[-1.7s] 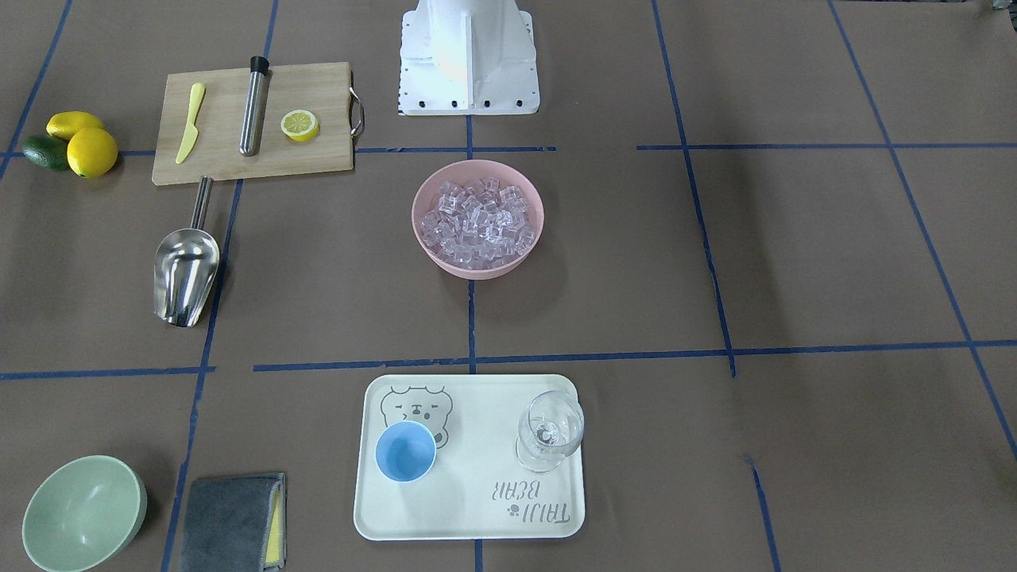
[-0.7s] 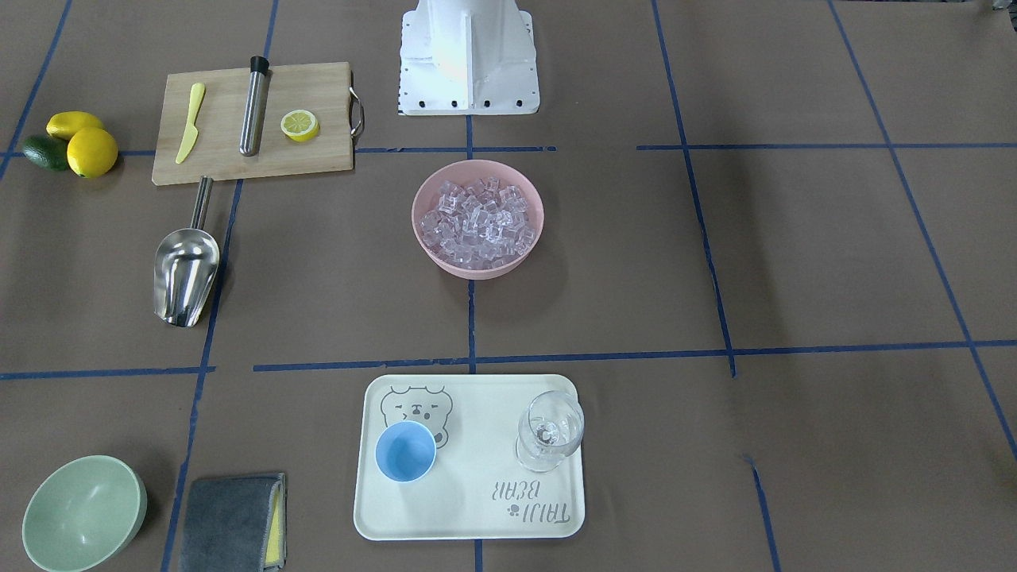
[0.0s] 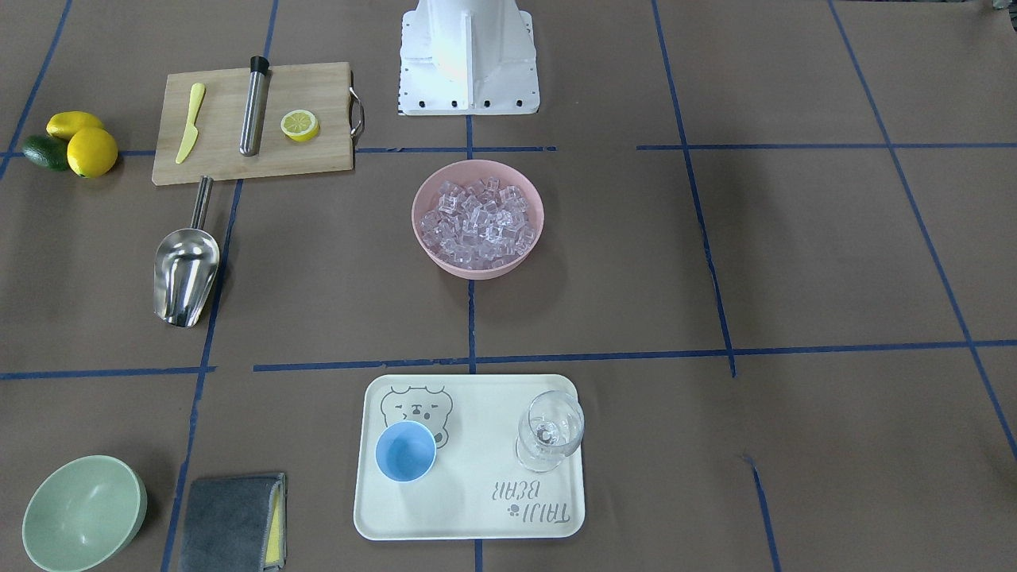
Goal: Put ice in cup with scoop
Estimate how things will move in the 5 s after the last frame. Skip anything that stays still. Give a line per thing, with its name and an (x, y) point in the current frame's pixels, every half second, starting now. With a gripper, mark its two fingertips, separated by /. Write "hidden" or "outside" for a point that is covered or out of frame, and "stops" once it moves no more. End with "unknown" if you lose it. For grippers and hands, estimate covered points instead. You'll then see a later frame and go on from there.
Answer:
robot's left gripper: outside outside (996, 312)/(926, 266) (797, 298)/(760, 246) (641, 269)/(629, 218) (574, 266)/(567, 220) (549, 255)/(543, 209) stops
robot's right gripper: outside outside outside outside outside (5, 253)/outside (36, 245)/outside (115, 218)/(49, 225) (201, 200)/(142, 196) (233, 198)/(182, 194) (227, 205)/(186, 202)

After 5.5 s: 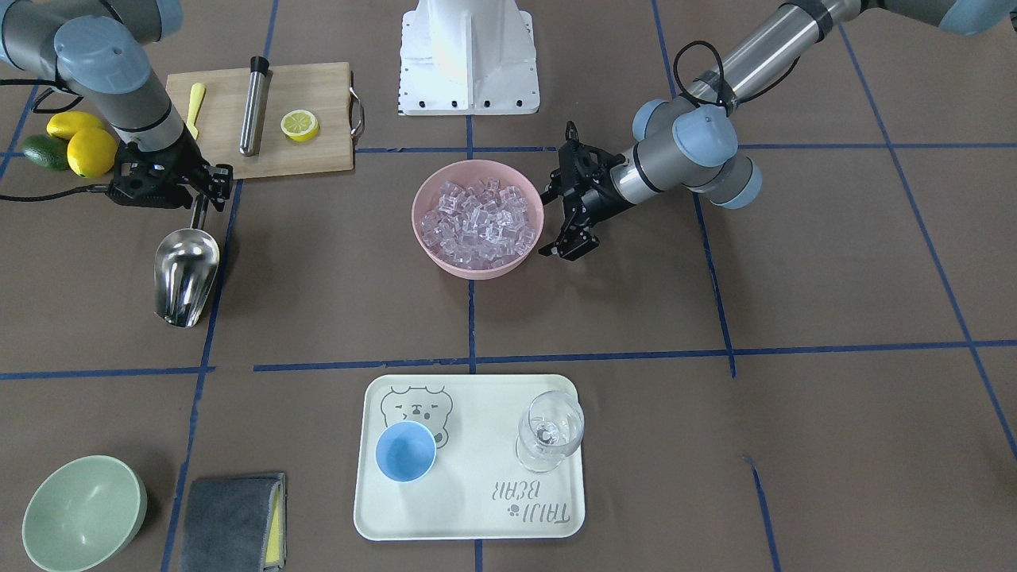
metal scoop: (188, 264) (194, 264) (218, 249) (246, 232) (273, 215) (333, 171) (363, 168) (392, 165) (415, 167) (429, 175) (444, 183)
robot's right gripper: (222, 207)/(192, 205) (214, 205)/(201, 205) (212, 208)/(199, 211) (209, 202)/(197, 209) (219, 180)/(209, 189) (272, 126)/(263, 135) (318, 112)/(309, 121) (337, 105)/(329, 114) (354, 114)/(347, 122) (372, 120)/(365, 129) (387, 128)/(380, 137)

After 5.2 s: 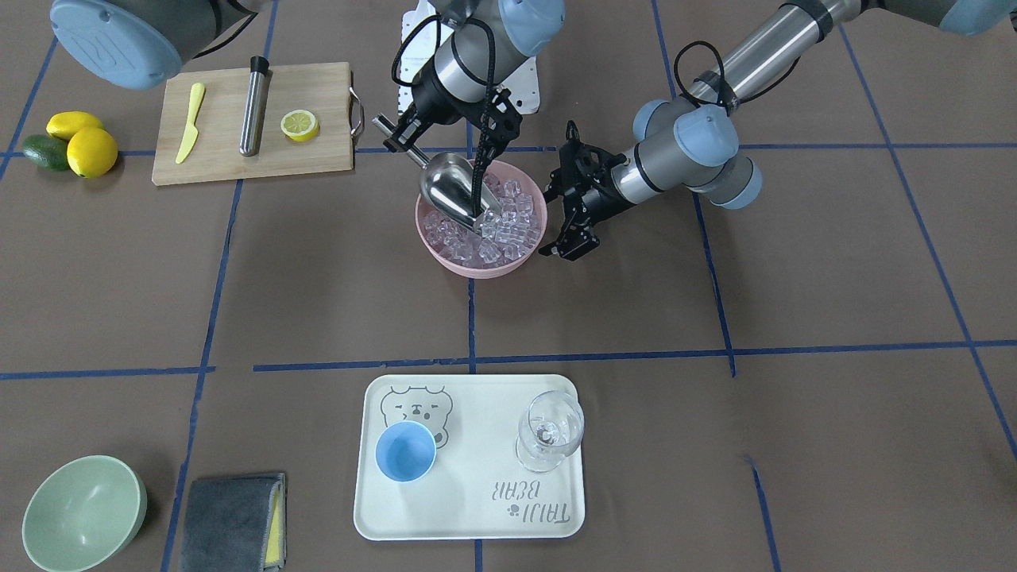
metal scoop: (450, 186) (461, 193) (465, 200) (468, 207) (465, 216) (440, 230) (415, 244) (389, 271) (358, 324) (328, 378) (315, 394)
robot's right gripper: (396, 137)/(389, 146) (407, 150)/(400, 159) (414, 162)/(408, 171) (415, 178)/(409, 186) (412, 183)/(405, 191) (394, 181)/(387, 189) (368, 184)/(359, 192) (312, 223)/(300, 232) (273, 268)/(260, 278) (260, 306)/(246, 316) (244, 329)/(231, 341)

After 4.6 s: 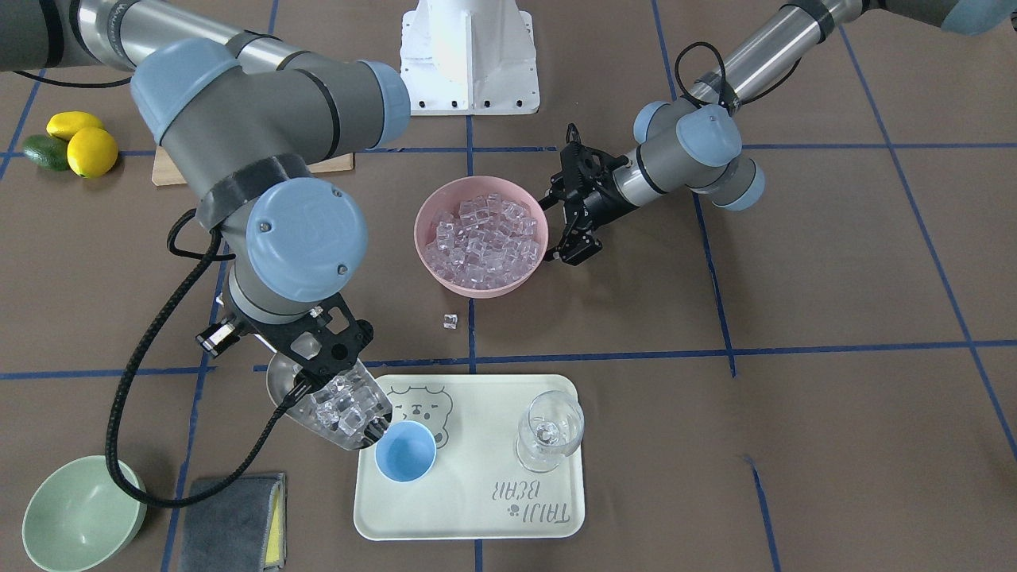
metal scoop: (319, 392) (313, 395) (309, 397) (314, 397) (311, 395) (306, 391) (301, 388) (300, 388) (300, 395) (300, 403) (261, 379)
robot's right gripper: (255, 314)/(242, 325) (242, 331)/(229, 343) (241, 320)/(228, 332) (245, 322)/(233, 335) (243, 323)/(230, 336) (246, 319)/(234, 333) (231, 315)/(219, 329) (230, 313)/(218, 327) (233, 312)/(221, 326) (235, 307)/(221, 320) (243, 285)/(224, 292)

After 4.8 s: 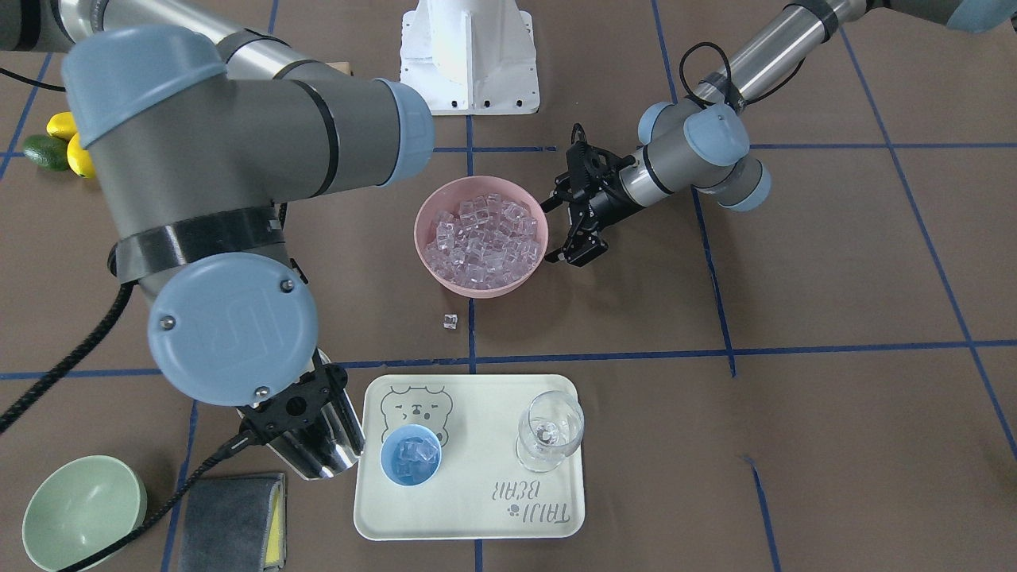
metal scoop: (300, 407) (209, 343) (168, 299) (166, 271) (166, 250) (171, 253) stops
robot's left gripper: (548, 259)/(542, 213) (549, 259)/(542, 213) (549, 259)/(542, 213) (550, 259)/(543, 213) (552, 259)/(545, 212) (552, 258)/(545, 212) (552, 258)/(545, 212) (552, 258)/(545, 212) (563, 263)/(555, 216) (601, 277)/(590, 229) (690, 317)/(666, 267)
robot's right gripper: (241, 298)/(224, 308) (222, 253)/(202, 257) (169, 187)/(151, 187) (174, 187)/(159, 187) (192, 179)/(178, 177) (198, 192)/(184, 190) (212, 196)/(177, 193) (207, 223)/(144, 218) (104, 260)/(25, 262) outside outside

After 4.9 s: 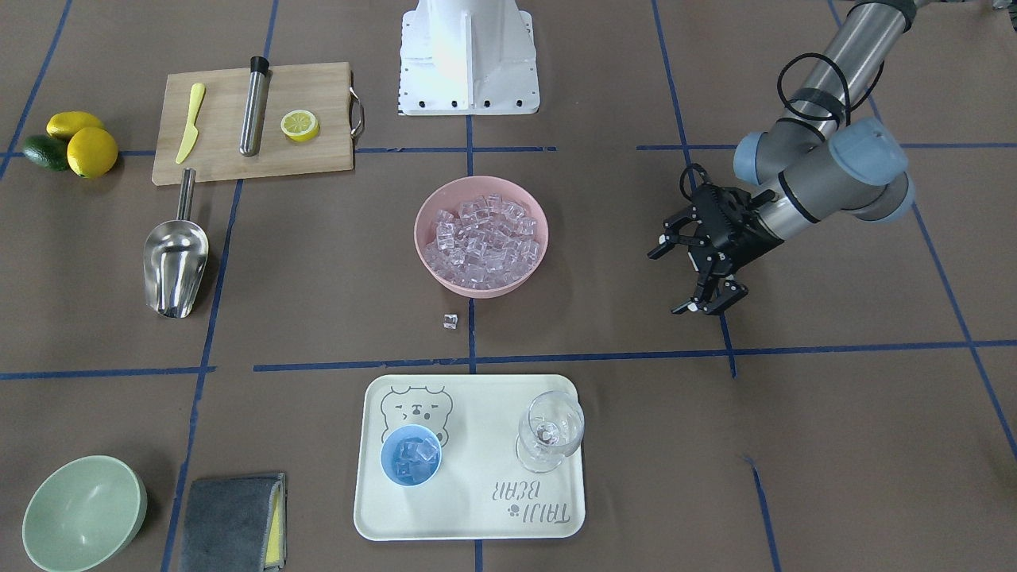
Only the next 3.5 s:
robot's left gripper: (673, 309)/(652, 259) (791, 351)/(750, 303) (993, 361)/(925, 318) outside outside outside outside outside

